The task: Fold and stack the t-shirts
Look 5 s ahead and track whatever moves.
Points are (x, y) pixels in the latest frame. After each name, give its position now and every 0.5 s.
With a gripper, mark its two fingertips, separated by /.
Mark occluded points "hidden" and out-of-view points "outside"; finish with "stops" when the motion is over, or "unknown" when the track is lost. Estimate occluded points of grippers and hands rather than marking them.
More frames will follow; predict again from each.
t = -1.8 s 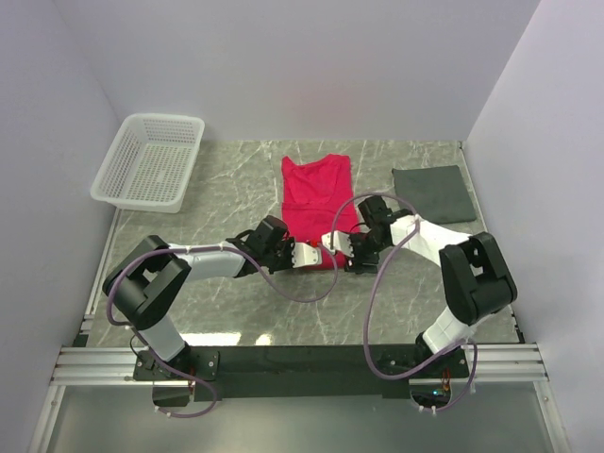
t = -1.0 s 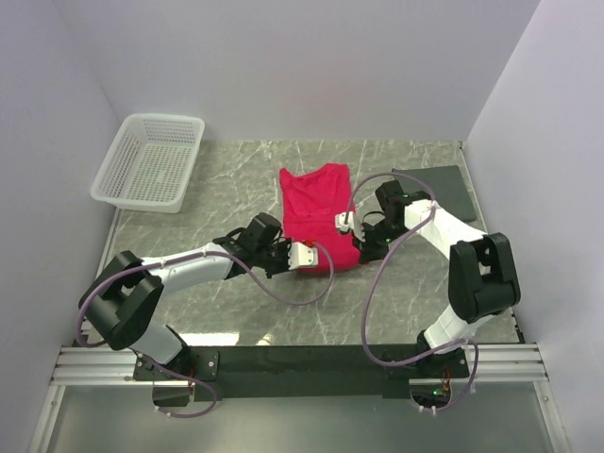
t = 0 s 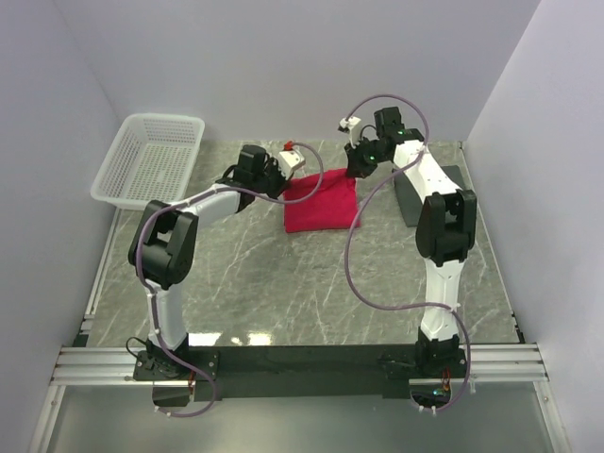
robot's left gripper: (290, 185)/(291, 186) (286, 171)/(287, 171) (275, 156)/(295, 168) (282, 151)/(298, 155) (295, 179)/(305, 177) (284, 173)/(294, 169) (275, 168)/(284, 161) (254, 152)/(268, 148) (227, 181)/(250, 177) (223, 197)/(246, 192) (226, 201)/(248, 196)
robot's right gripper: (347, 175)/(347, 175) (343, 170)/(343, 170) (341, 168)/(351, 164) (336, 171)/(336, 171) (332, 175)/(334, 175) (342, 175)/(344, 176) (341, 175)/(346, 176) (342, 168)/(356, 168) (341, 188)/(358, 190) (335, 190)/(351, 195) (329, 196)/(338, 199)

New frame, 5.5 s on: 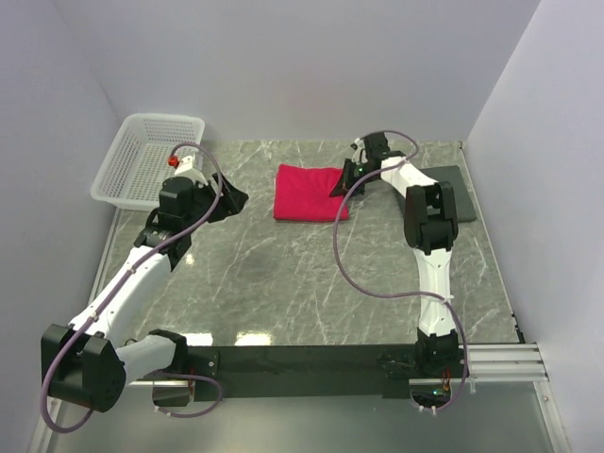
red t-shirt: (311, 193) (333, 193) (356, 195) (396, 184) (412, 182) (418, 181) (424, 184) (426, 189) (428, 195) stops
robot's left gripper: (225, 202)/(246, 196) (224, 210)/(245, 204) (226, 216)/(246, 211) (228, 219)/(248, 214) stops
robot's right gripper: (332, 197)/(332, 197) (348, 182)/(348, 182) (371, 185)/(371, 185) (406, 169)/(406, 169) (420, 167)/(420, 167) (426, 165)/(426, 165) (434, 167)/(434, 167) (440, 175)/(440, 175) (438, 181)/(453, 178) (451, 175)/(470, 172) (448, 172)/(449, 172)

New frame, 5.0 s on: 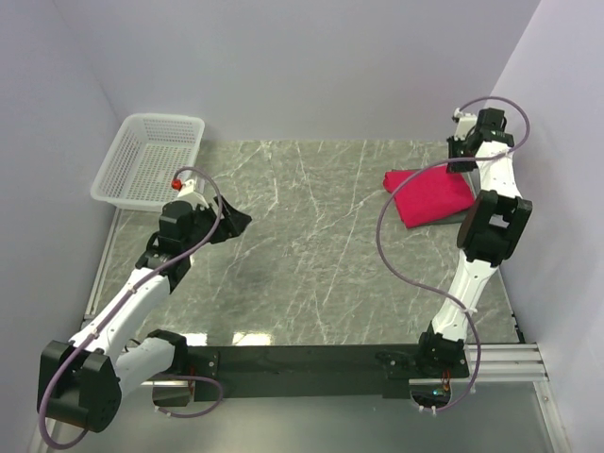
robot's left gripper: (230, 222)/(250, 217) (234, 227)/(253, 223) (235, 225)/(254, 220) (235, 224)/(255, 219) (230, 218)/(251, 213) (209, 210)/(236, 203) (205, 215)/(233, 208) (199, 222)/(228, 214) (191, 215)/(221, 206) (186, 223)/(216, 213) (183, 223)/(213, 213)
robot's right gripper: (448, 172)/(449, 172) (454, 208)/(455, 208) (447, 177)/(450, 177) (445, 187)/(447, 187) (443, 162)/(451, 162) (400, 186)/(408, 184) (392, 191)/(400, 189) (401, 188)/(411, 184) (427, 199)/(458, 193) (436, 207)/(469, 210) (437, 207)/(468, 212)

